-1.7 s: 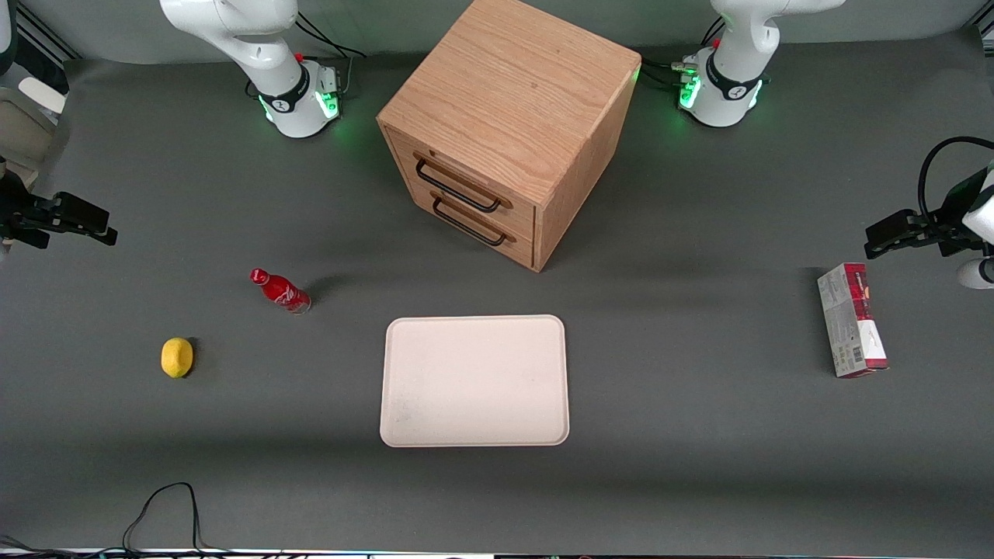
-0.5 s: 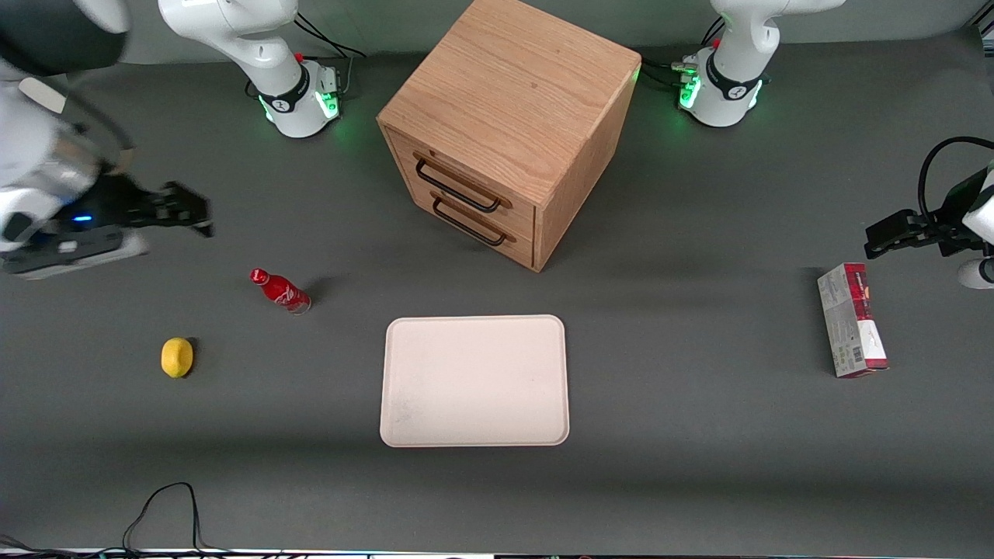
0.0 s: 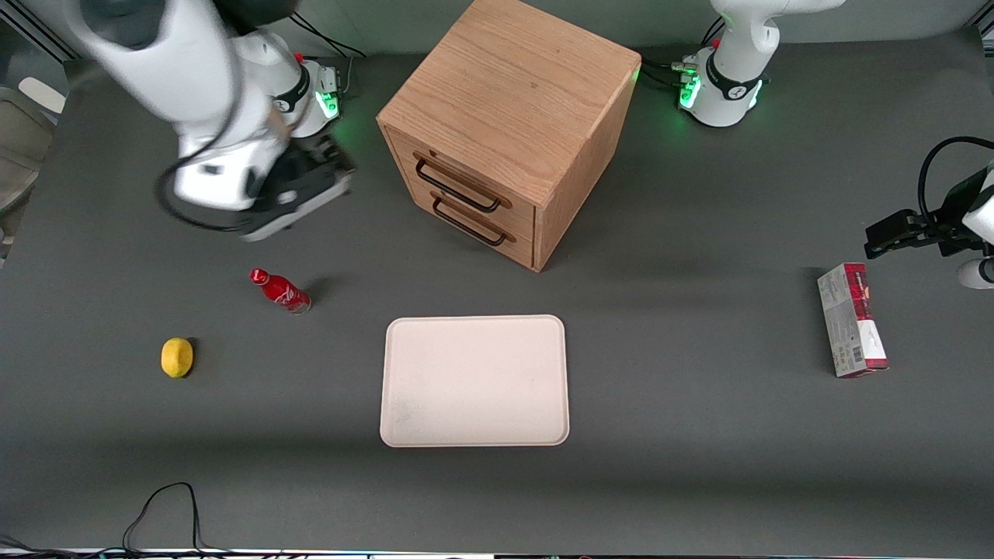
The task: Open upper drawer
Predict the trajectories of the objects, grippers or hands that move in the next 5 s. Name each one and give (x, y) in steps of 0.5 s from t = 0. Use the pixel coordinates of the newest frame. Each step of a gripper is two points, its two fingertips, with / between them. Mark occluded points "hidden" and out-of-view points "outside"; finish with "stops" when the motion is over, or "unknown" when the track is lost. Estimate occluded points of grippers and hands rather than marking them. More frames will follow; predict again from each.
wooden upper drawer with black handle: (497, 134) (497, 134) (497, 134) (497, 134) (497, 134) (497, 134) (497, 134) (497, 134) (497, 134) (488, 147) (475, 165)
gripper: (294, 221)/(347, 190) (367, 217)/(410, 178) (395, 214)/(428, 170) (404, 208)/(435, 163) (423, 214)/(451, 171) (424, 222)/(451, 181) (428, 225)/(455, 184) (426, 231)/(453, 192) (427, 232)/(454, 193) (415, 245)/(444, 207) (402, 266)/(433, 228)

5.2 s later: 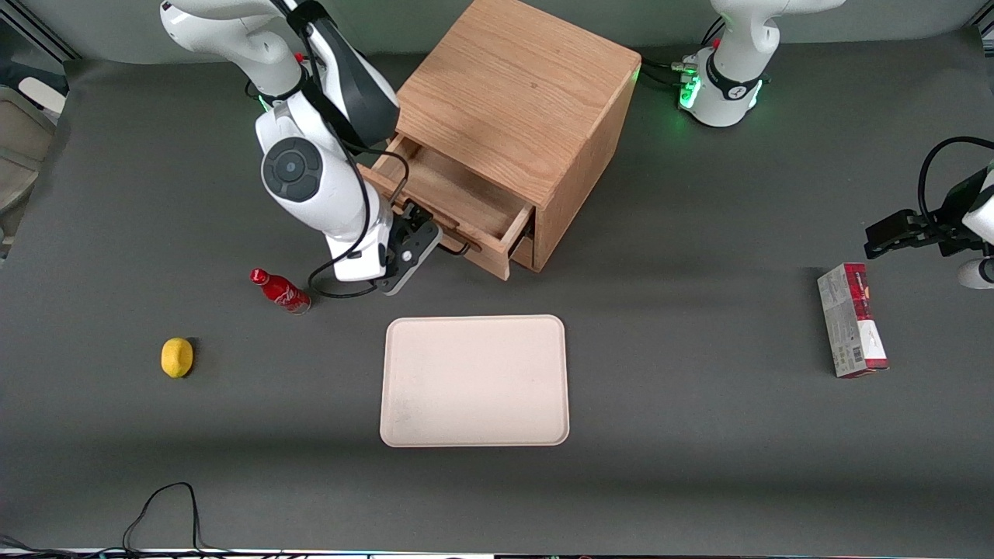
wooden upper drawer with black handle: (471, 171) (466, 179) (452, 197) (441, 211) (433, 223) (428, 228) stops
gripper: (394, 273)/(425, 235) (389, 284)/(421, 247) (367, 305)/(401, 269) (354, 323)/(390, 287) (341, 337)/(378, 303) (331, 344)/(370, 310) (321, 341)/(361, 305) (260, 339)/(310, 303) (155, 291)/(217, 276) (77, 286)/(137, 280) (64, 267)/(123, 262)

